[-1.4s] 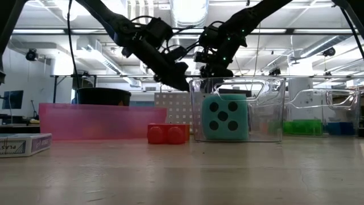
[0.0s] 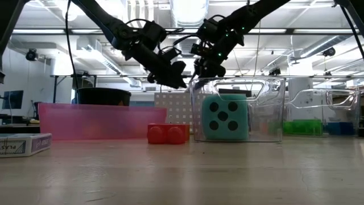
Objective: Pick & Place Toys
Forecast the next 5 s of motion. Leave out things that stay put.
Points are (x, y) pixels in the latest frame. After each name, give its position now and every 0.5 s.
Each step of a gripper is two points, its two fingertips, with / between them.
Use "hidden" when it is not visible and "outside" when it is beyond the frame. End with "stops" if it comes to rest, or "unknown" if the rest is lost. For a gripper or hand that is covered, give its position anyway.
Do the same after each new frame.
robot's left gripper: (178, 88)/(185, 88) (190, 75)/(197, 73) (177, 88)/(185, 88) (175, 84)/(182, 83) (156, 64)/(159, 59) (110, 73)/(101, 65) (79, 96)/(67, 84) (93, 92)/(83, 80) (94, 93)/(82, 79) (82, 98)/(61, 77) (54, 132)/(14, 131)
robot's right gripper: (193, 87)/(190, 84) (190, 84)/(187, 82) (185, 76)/(183, 74) (200, 83)/(197, 82) (224, 51)/(216, 62) (259, 43)/(239, 61) (257, 44)/(233, 61) (257, 45)/(233, 61) (259, 47)/(235, 64) (259, 47)/(235, 63) (265, 57)/(241, 72)

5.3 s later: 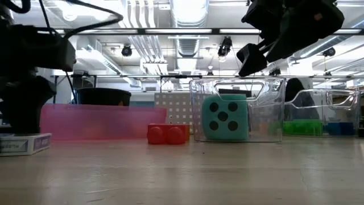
playing card box: (21, 144) (22, 144) (23, 143) (24, 143) (26, 143) (120, 109) (178, 81) (191, 71) hidden hidden hidden
robot's left gripper: (30, 148)/outside (25, 151)/outside (25, 151)/outside (27, 150)/outside (41, 147)/(19, 154) (137, 107)/(145, 106) (179, 80)/(191, 79) (192, 74)/(203, 71) (193, 96)/(203, 97) (184, 109)/(194, 110) (185, 108)/(196, 109)

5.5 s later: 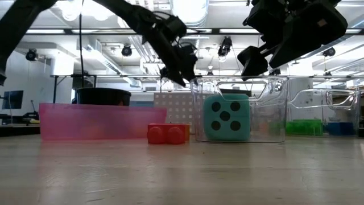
robot's left gripper: (185, 86)/(196, 86) (180, 63)/(185, 59) (178, 81)/(180, 75) (171, 114)/(173, 111) (169, 117)/(171, 115) (169, 117)/(171, 115) (170, 117)/(171, 114) (172, 115)/(174, 112) stops
robot's right gripper: (270, 66)/(244, 79) (270, 66)/(244, 79) (268, 63)/(242, 77) (267, 63)/(242, 77) (261, 53)/(238, 71) outside/(306, 38) outside outside outside outside outside

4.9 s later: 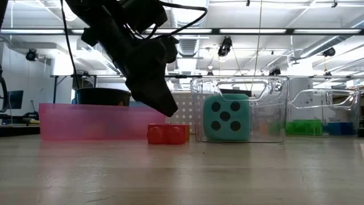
robot's left gripper: (171, 115)/(175, 111) (189, 95)/(194, 87) (193, 89)/(197, 79) stops
robot's right gripper: outside outside outside outside outside outside outside outside outside/(354, 127) outside/(363, 148) outside

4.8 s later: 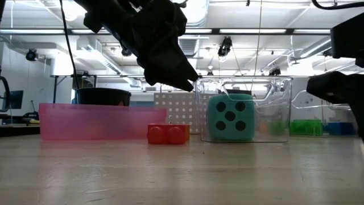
yellow-green block: hidden (363, 143) (328, 129) (293, 114) (260, 98) (241, 78) (221, 58) (216, 66) (206, 63) (203, 62) (201, 65)
clear plastic bin: (244, 109) (244, 109) (241, 110) (239, 110) stops
robot's left gripper: (192, 89)/(196, 79) (192, 89)/(196, 79) (192, 89)/(196, 79) (193, 88)/(197, 79) (190, 91)/(201, 74) (189, 80)/(203, 55) (191, 80)/(207, 55) (197, 75)/(213, 52) (197, 76)/(212, 52) (197, 76)/(211, 55) (200, 71)/(207, 61)
robot's right gripper: outside outside outside/(348, 147) (303, 131)/(286, 125) (265, 109)/(256, 106) (239, 73)/(231, 74) (222, 70)/(217, 66) (220, 79)/(217, 75) (209, 75)/(208, 73) (203, 71)/(204, 69) (202, 77)/(203, 74)

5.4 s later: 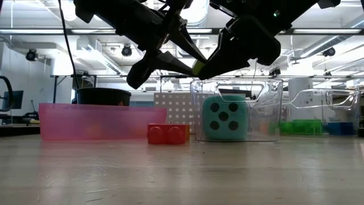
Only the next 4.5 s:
yellow-green block: (200, 68) (200, 72) (175, 73) (138, 76) hidden hidden hidden hidden hidden hidden
clear plastic bin: (237, 110) (237, 110) (242, 110) (246, 110) stops
large teal die: (225, 117) (225, 117) (229, 117) (232, 117) stops
robot's left gripper: (198, 74)/(206, 64) (198, 75)/(205, 66) (185, 69)/(191, 62) (123, 89)/(128, 88) (104, 118)/(111, 119) (120, 109)/(127, 109) (126, 103)/(134, 102) (130, 102)/(137, 100) stops
robot's right gripper: (200, 77)/(201, 74) (201, 74)/(201, 69) (233, 60)/(227, 55) (251, 54)/(241, 54) (305, 32)/(286, 44) outside outside outside outside outside

